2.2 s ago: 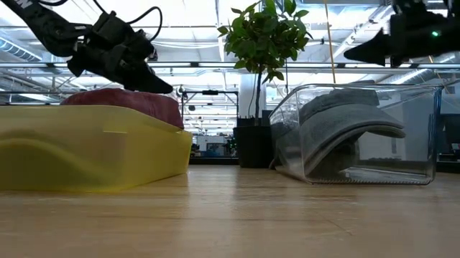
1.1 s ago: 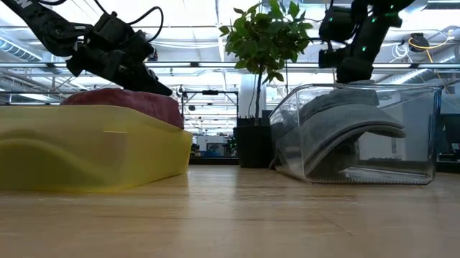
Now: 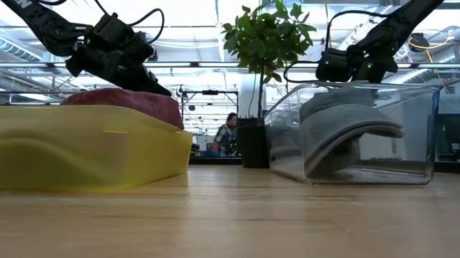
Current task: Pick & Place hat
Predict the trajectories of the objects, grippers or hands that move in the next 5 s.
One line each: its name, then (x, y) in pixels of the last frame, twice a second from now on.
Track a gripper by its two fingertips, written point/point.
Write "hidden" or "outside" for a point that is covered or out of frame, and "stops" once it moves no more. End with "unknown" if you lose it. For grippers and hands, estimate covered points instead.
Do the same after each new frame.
maroon cap: hidden hidden hidden (333, 43) (315, 42) (271, 44) (219, 54) (201, 56) (197, 64) (183, 35) (162, 30)
left gripper: (170, 94)/(151, 101) (170, 94)/(151, 101) (172, 91)/(152, 100) (175, 77)/(151, 94) (176, 43)/(153, 73) (165, 30)/(143, 50) (161, 32)/(140, 35) (180, 43)/(167, 42) (199, 47)/(178, 50) (175, 22)/(161, 25) (144, 20)/(139, 21)
right gripper: (342, 149)/(346, 146) (348, 144)/(350, 143) (353, 110)/(356, 110) (348, 54)/(351, 56) (328, 34)/(332, 37) (288, 32)/(291, 35) (247, 37)/(251, 40) (230, 38)/(234, 41) (227, 37)/(233, 40) (231, 24)/(252, 28) (252, 13)/(279, 23)

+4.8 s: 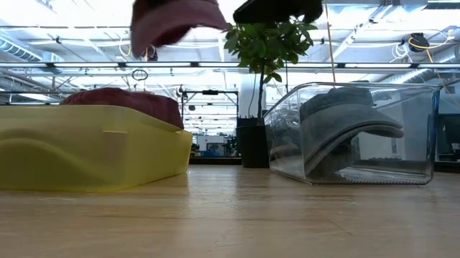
maroon cap: (175, 17) (143, 50) (111, 82) (108, 94) (112, 100) (116, 99) stops
left gripper: (161, 7)/(151, 9) (120, 40)/(120, 39) (78, 73)/(89, 68) (68, 91)/(82, 86) (67, 106)/(81, 100) (84, 80)/(105, 79) outside outside outside (108, 25)/(83, 46) (108, 53)/(85, 68)
right gripper: (234, 16)/(263, 21) (279, 9)/(302, 26) (323, 1)/(341, 30) (332, 0)/(350, 32) (331, 0)/(350, 33) (331, 0)/(350, 34) (332, 2)/(350, 34) (336, 10)/(354, 42) (341, 23)/(361, 55) (346, 34)/(367, 66) (350, 37)/(371, 71)

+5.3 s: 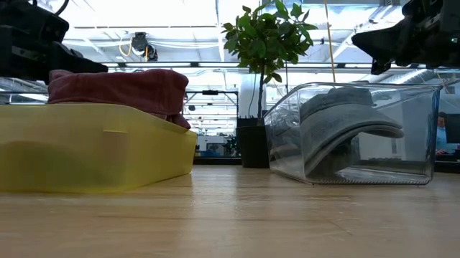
left gripper: (107, 69)/(86, 82) (104, 57)/(87, 77) (105, 61)/(87, 80) (105, 74)/(87, 88) (101, 67)/(86, 84) (102, 52)/(87, 76) (102, 53)/(87, 76) stops
right gripper: (352, 39)/(374, 74) (358, 32)/(380, 68) (359, 40)/(381, 73) (355, 53)/(378, 81) (355, 45)/(378, 77) (356, 39)/(378, 74) (358, 36)/(377, 72) (359, 33)/(377, 69) (355, 37)/(376, 72) (351, 45)/(376, 76) (348, 53)/(378, 80)

